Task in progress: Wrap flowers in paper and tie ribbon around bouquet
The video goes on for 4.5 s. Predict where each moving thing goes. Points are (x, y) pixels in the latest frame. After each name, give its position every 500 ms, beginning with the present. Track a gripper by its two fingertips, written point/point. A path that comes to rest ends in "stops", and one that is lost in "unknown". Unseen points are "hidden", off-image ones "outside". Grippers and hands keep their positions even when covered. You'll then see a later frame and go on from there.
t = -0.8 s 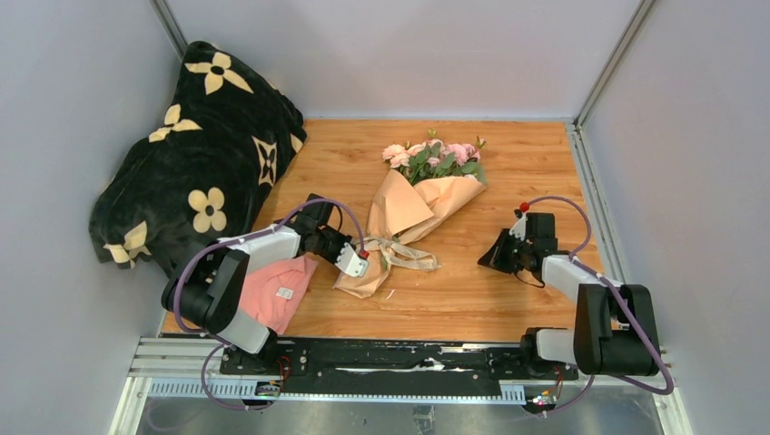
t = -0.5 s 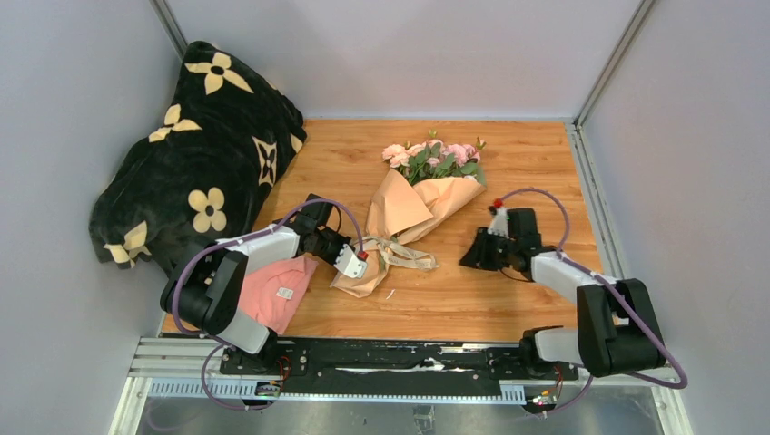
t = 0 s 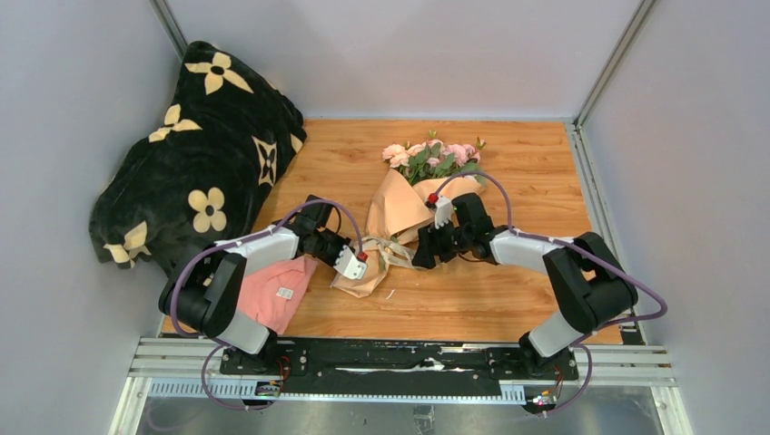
beige ribbon: (396, 252) (396, 254) (396, 255) (396, 256) (395, 256) (394, 256) (404, 262) (419, 271) stops
robot's left gripper: (344, 249)/(344, 249) (344, 249)/(344, 249) (344, 249)/(344, 249) (338, 241)/(338, 241) (334, 241)/(334, 241) (334, 241)/(334, 241) (363, 282)/(363, 282) (387, 281)/(387, 283) (328, 223)/(343, 255) (257, 227)/(293, 227)
robot's right gripper: (413, 262)/(427, 253) (405, 270)/(417, 258) (411, 261)/(417, 256) (424, 264)/(424, 264) (429, 266)/(429, 266) (429, 266)/(429, 266) (423, 250)/(423, 250) (447, 258)/(451, 257) (496, 237)/(520, 241) (530, 238)/(558, 249)

